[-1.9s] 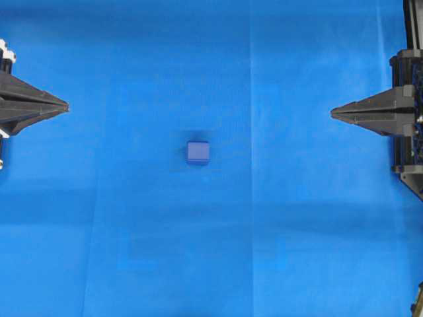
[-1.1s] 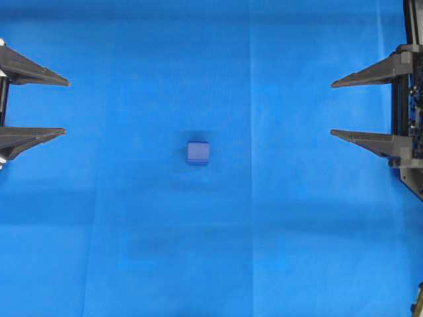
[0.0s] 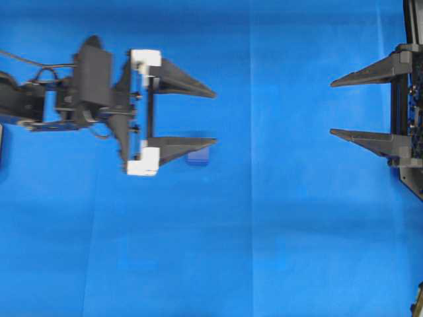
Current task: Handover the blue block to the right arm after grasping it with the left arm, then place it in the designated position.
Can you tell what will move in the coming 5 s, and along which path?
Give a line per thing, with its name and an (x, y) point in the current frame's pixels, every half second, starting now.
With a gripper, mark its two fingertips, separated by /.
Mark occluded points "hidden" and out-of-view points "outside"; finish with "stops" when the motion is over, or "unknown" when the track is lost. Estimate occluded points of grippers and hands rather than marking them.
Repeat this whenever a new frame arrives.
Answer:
left gripper: (216, 95)/(217, 141) (237, 106)/(238, 148) (225, 115)/(226, 158) (215, 117)/(217, 163) (215, 117)/(217, 163) (215, 117)/(217, 163) (212, 121)/(214, 166) (206, 129)/(208, 170) (201, 135)/(203, 173) (201, 138)/(203, 173) (202, 141)/(203, 168)

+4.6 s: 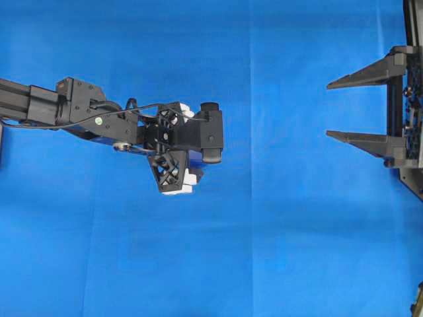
blue block: (198, 153) (198, 153) (195, 146) (193, 138) (191, 131) (190, 130) (190, 130) (190, 130) (185, 125) (163, 118) (159, 117)
left gripper: (202, 139)/(204, 172) (202, 141)/(203, 167) (200, 133)/(201, 160) (198, 124)/(199, 152) (197, 116)/(198, 146) (198, 114)/(199, 145) (198, 114)/(199, 145) (198, 114)/(198, 145) (192, 110)/(195, 142) (174, 103)/(174, 138) (170, 103)/(169, 137)

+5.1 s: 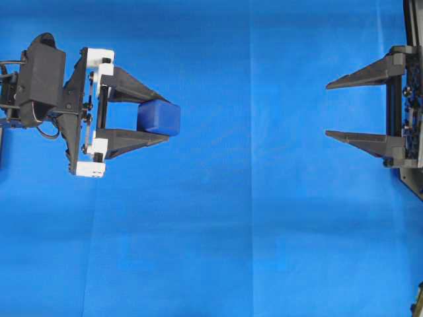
right gripper: (326, 87)/(325, 133) (327, 84)/(326, 131) (329, 81)/(326, 129) (332, 81)/(326, 120) (332, 94)/(324, 115) (328, 96)/(322, 112) (325, 95)/(321, 110) (325, 95)/(321, 110) (324, 95)/(320, 111) (302, 97)/(301, 112) (252, 101)/(258, 115)

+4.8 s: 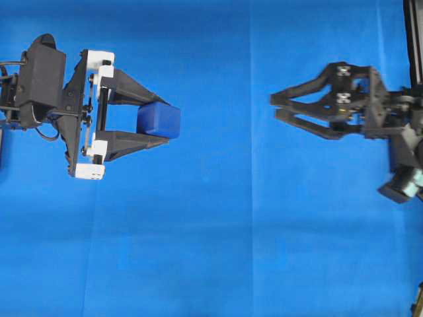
blue block: (159, 120) (158, 122) (158, 123) (158, 124) (158, 125) (157, 126) (168, 126) (187, 125) (209, 125) (230, 126) (252, 126)
left gripper: (171, 105)/(169, 141) (170, 106)/(169, 142) (170, 108)/(169, 143) (169, 109)/(169, 144) (169, 109)/(168, 144) (170, 107)/(168, 149) (169, 105)/(166, 152) (167, 104)/(163, 152) stops
right gripper: (270, 99)/(275, 114) (226, 105)/(234, 118) (182, 110)/(193, 122) (146, 116)/(159, 127) (142, 121)/(155, 131) (142, 122)/(155, 132) (155, 121)/(166, 131) (177, 120)/(185, 129) (199, 116)/(209, 134) (222, 113)/(233, 139) (244, 110)/(257, 145)

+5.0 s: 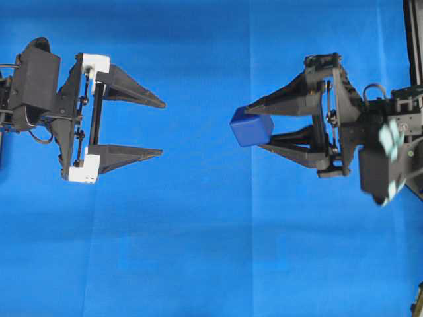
blue block: (252, 126) (260, 121) (266, 118) (266, 118) (268, 118) (275, 118) (283, 118) (287, 118) (286, 118) (264, 131) (232, 148)
right gripper: (245, 110)/(257, 145) (255, 104)/(261, 139) (261, 100)/(264, 136) (261, 100)/(264, 136) (264, 100)/(266, 136) (271, 100)/(273, 135) (278, 101)/(279, 134) (283, 101)/(283, 134) (282, 102)/(282, 135) (259, 116)/(261, 147) (227, 133)/(230, 163)

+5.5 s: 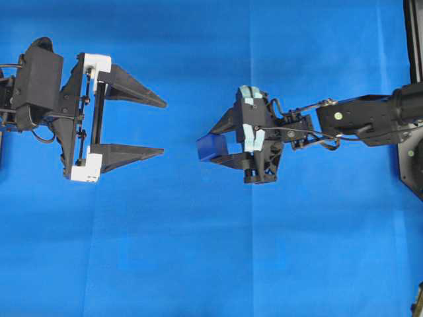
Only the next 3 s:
blue block: (212, 147) (204, 151) (201, 153) (202, 153) (214, 150) stops
right gripper: (208, 133)/(210, 160) (200, 137)/(202, 164) (198, 138)/(199, 166) (195, 139)/(196, 167) (195, 134)/(196, 165) (215, 115)/(216, 151) (260, 84)/(258, 125)

